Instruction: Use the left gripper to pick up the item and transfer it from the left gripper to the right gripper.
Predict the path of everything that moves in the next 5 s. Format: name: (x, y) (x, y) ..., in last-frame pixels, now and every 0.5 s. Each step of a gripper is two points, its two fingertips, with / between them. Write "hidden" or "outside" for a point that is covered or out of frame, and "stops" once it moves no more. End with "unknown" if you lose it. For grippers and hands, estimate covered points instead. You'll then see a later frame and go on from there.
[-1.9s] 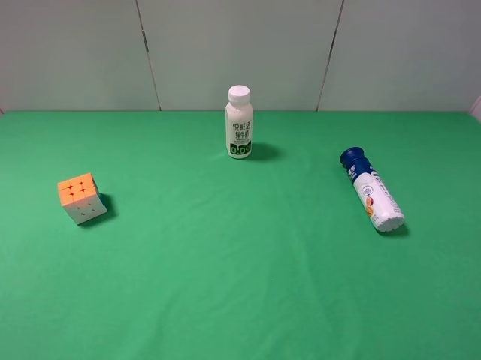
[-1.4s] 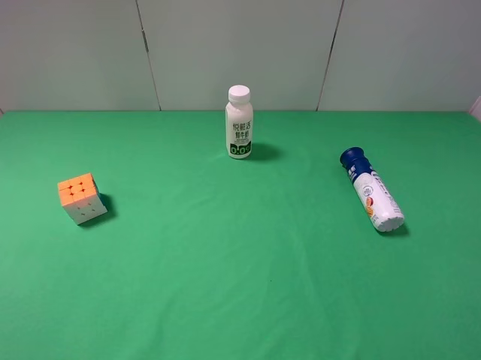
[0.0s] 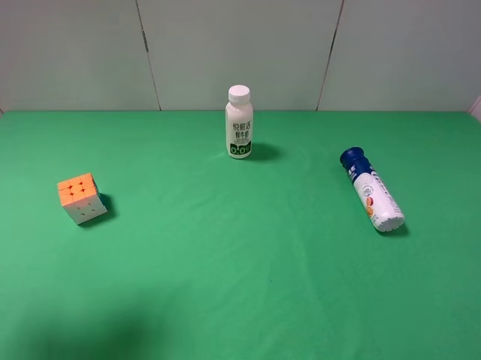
Rubik's cube: (82, 199) (82, 199) (82, 199) (82, 199) (82, 199) (83, 199) (78, 192) (61, 172) (90, 148) (123, 118) (148, 90)
left gripper: outside outside (90, 178)/(18, 198) (112, 189)/(47, 210) (114, 193)/(59, 211) (108, 195)/(64, 207) (100, 188)/(58, 198) (85, 166)/(37, 178) (114, 134)/(65, 153) (145, 94)/(97, 124) (168, 59)/(123, 103)

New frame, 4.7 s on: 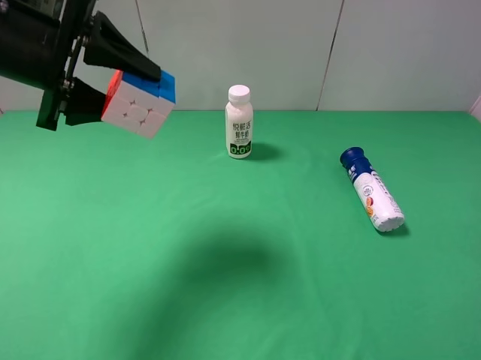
Rubik's cube: (139, 102) (157, 82) (204, 100) (232, 96) (231, 94) (231, 94) (233, 95) (245, 89) (268, 94) (285, 89) (286, 88)
left gripper: (159, 74)/(113, 110) (175, 48)/(133, 99) (222, 66)/(181, 117) (248, 58)/(209, 116) (248, 55)/(207, 116) (247, 54)/(206, 117) (250, 55)/(208, 118) (261, 46)/(220, 113) (287, 52)/(241, 119) (304, 45)/(256, 115) (306, 43)/(258, 115)
right gripper: outside outside outside outside (375, 117)/(421, 98) (311, 117)/(349, 94) (285, 108)/(317, 81) (257, 119)/(290, 80) (253, 118)/(287, 77) (252, 119)/(285, 77) (255, 114)/(284, 78)

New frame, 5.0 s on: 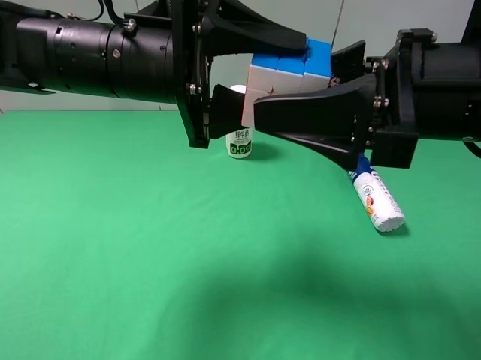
Rubik's cube: (286, 88) (288, 91) (288, 91) (286, 94) (288, 94) (291, 94) (295, 93) (297, 93) stops
left gripper: (306, 43)/(258, 115) (308, 46)/(259, 117) (308, 47)/(259, 117) (311, 17)/(264, 129) (304, 10)/(263, 126) (249, 11)/(230, 116) (168, 31)/(155, 112) outside outside outside outside
right gripper: (255, 114)/(284, 78) (260, 108)/(284, 82) (260, 107)/(284, 82) (260, 108)/(285, 84) (262, 106)/(287, 84) (264, 106)/(290, 84) (268, 103)/(295, 85) (270, 102)/(298, 85) (272, 101)/(300, 85) stops

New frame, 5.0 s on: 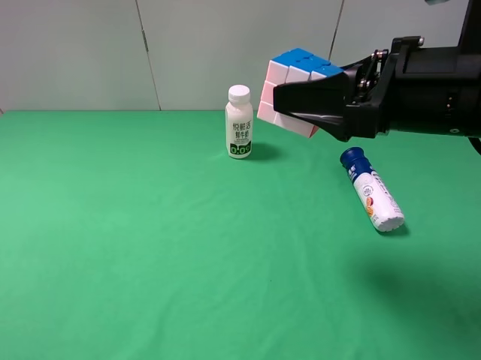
Rubik's cube: (300, 92) (303, 92) (318, 119) (327, 158) (315, 185) (323, 168) (319, 180) (318, 185) (317, 190) stops
right gripper: (274, 99)/(302, 85) (279, 97)/(306, 87) (296, 123)/(322, 114) (306, 164)/(333, 153) (294, 193)/(325, 179) (306, 177)/(338, 163) (302, 188)/(336, 173) (300, 192)/(337, 176) (297, 197)/(339, 179) (297, 184)/(339, 166) (313, 154)/(362, 137)

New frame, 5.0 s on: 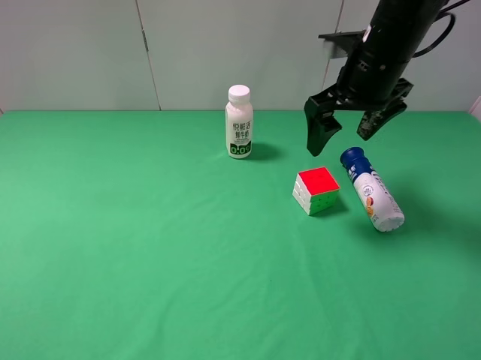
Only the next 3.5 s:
right gripper: (313, 154)/(362, 137) (345, 169)/(403, 153) (399, 202)/(453, 184) (430, 220)/(479, 201) outside outside outside outside

